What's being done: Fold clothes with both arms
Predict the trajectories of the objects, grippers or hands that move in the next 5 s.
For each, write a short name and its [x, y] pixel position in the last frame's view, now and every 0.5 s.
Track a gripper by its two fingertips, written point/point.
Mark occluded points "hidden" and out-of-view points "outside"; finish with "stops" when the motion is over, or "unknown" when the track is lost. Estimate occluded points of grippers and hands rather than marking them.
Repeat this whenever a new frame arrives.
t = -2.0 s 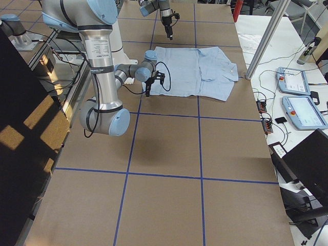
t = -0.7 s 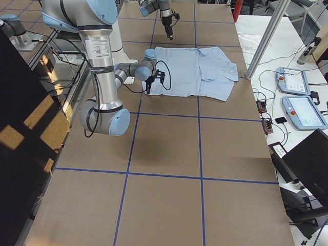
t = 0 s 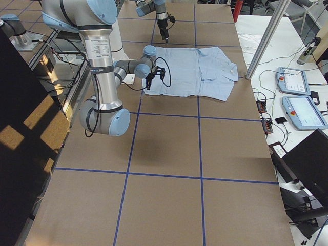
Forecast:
robot's left gripper: [164, 40]/[167, 43] [163, 42]/[166, 44] [162, 42]/[165, 44] [162, 42]/[165, 44] [163, 42]/[165, 44] [163, 42]/[165, 44] [163, 42]/[165, 44] [162, 42]/[165, 44] [162, 42]/[165, 44] [157, 46]/[160, 49] [156, 47]/[159, 52]
robot's right gripper: [149, 90]/[149, 90] [149, 93]/[149, 95] [150, 91]/[149, 98] [149, 90]/[148, 99] [149, 91]/[147, 98] [148, 93]/[147, 97] [147, 94]/[147, 96] [147, 93]/[147, 94] [148, 92]/[148, 92] [150, 90]/[150, 90] [150, 89]/[150, 89]

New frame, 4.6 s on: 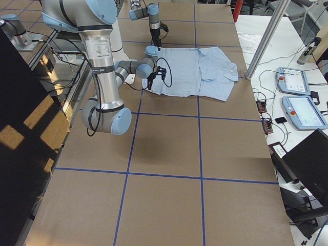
light blue shirt: [191, 72] [191, 72] [191, 72] [191, 72] [191, 72] [191, 72] [192, 71] [193, 71] [195, 71] [197, 71] [199, 71]
robot's left gripper: [156, 47]/[159, 51] [157, 47]/[159, 52] [158, 46]/[159, 51] [158, 47]/[158, 52] [158, 48]/[158, 51] [158, 50]/[158, 50] [157, 46]/[157, 46] [158, 42]/[158, 42] [162, 39]/[162, 39] [163, 38]/[163, 38] [166, 36]/[166, 36]
robot's right gripper: [150, 90]/[150, 90] [150, 89]/[150, 89] [150, 89]/[150, 89] [151, 89]/[151, 89] [151, 89]/[151, 89] [151, 88]/[151, 89] [152, 85]/[152, 85] [157, 82]/[157, 82] [160, 81]/[160, 81] [163, 81]/[163, 81] [167, 78]/[167, 78]

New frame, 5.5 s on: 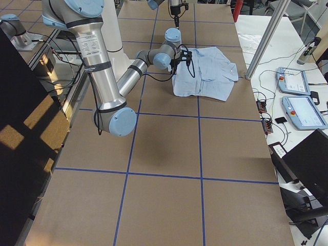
light blue shirt: [202, 71] [206, 71] [209, 71] [212, 70] [212, 71] stops
robot's left gripper: [178, 32]/[178, 32] [194, 31]/[194, 31] [207, 32]/[207, 32] [216, 36]/[216, 36] [220, 39]/[220, 39] [220, 43]/[220, 43] [219, 43]/[220, 43] [219, 38]/[222, 40] [216, 32]/[219, 34] stops
robot's right gripper: [174, 74]/[174, 74] [188, 74]/[188, 74] [206, 77]/[206, 77] [218, 76]/[218, 76] [221, 82]/[221, 82] [223, 85]/[223, 85] [223, 82]/[223, 83] [223, 78]/[222, 86] [209, 82]/[207, 92] [199, 85]/[197, 95] [196, 91]/[195, 95]

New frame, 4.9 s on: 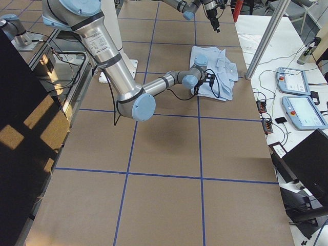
light blue shirt: [213, 73] [212, 74] [207, 76] [196, 84] [180, 88] [163, 92] [160, 92] stops
robot's left gripper: [216, 31]/[218, 33] [215, 31]/[218, 33] [215, 31]/[218, 32] [214, 30]/[217, 32] [213, 30]/[216, 31] [210, 29]/[213, 29] [201, 32]/[203, 32] [184, 48]/[187, 49] [176, 57]/[179, 61] [176, 60]/[178, 64] [174, 62]/[175, 65]
robot's right gripper: [196, 89]/[195, 95] [195, 93]/[195, 93] [187, 93]/[187, 93] [168, 95]/[168, 95] [137, 91]/[137, 91] [120, 84]/[120, 87] [133, 72]/[133, 83] [152, 66]/[152, 79] [156, 67]/[156, 79] stops

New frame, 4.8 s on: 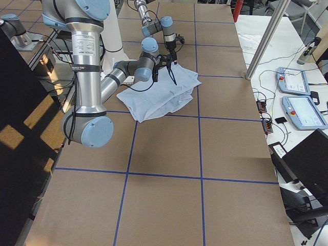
light blue shirt: [160, 92] [160, 92] [160, 92] [161, 91] [165, 88] [169, 84] [177, 82] [185, 79] [188, 78] stops
robot's left gripper: [174, 62]/[176, 65] [174, 63]/[175, 65] [174, 63]/[175, 65] [174, 64]/[175, 66] [178, 63]/[178, 63] [193, 58]/[193, 58] [212, 61]/[212, 61] [220, 61]/[220, 61] [216, 54]/[218, 57] [204, 42]/[206, 45] [199, 39]/[201, 41]
robot's right gripper: [157, 68]/[157, 80] [158, 68]/[157, 81] [158, 68]/[157, 81] [158, 69]/[157, 81] [158, 69]/[158, 82] [158, 69]/[158, 82] [160, 70]/[159, 83] [162, 73]/[161, 85] [165, 75]/[164, 87] [164, 77]/[164, 87] [160, 80]/[162, 88]

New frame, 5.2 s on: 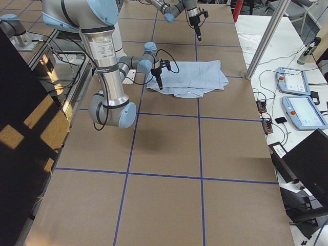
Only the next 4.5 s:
robot's left gripper: [199, 39]/[200, 42] [199, 40]/[200, 42] [198, 41]/[199, 43] [197, 42]/[198, 44] [191, 46]/[193, 49] [176, 52]/[178, 55] [161, 57]/[164, 61] [156, 59]/[158, 64] stops
robot's right gripper: [159, 82]/[161, 89] [160, 85]/[163, 92] [165, 91]/[169, 98] [173, 95]/[177, 102] [174, 86]/[178, 93] [172, 80]/[175, 89] [171, 79]/[174, 88] stops

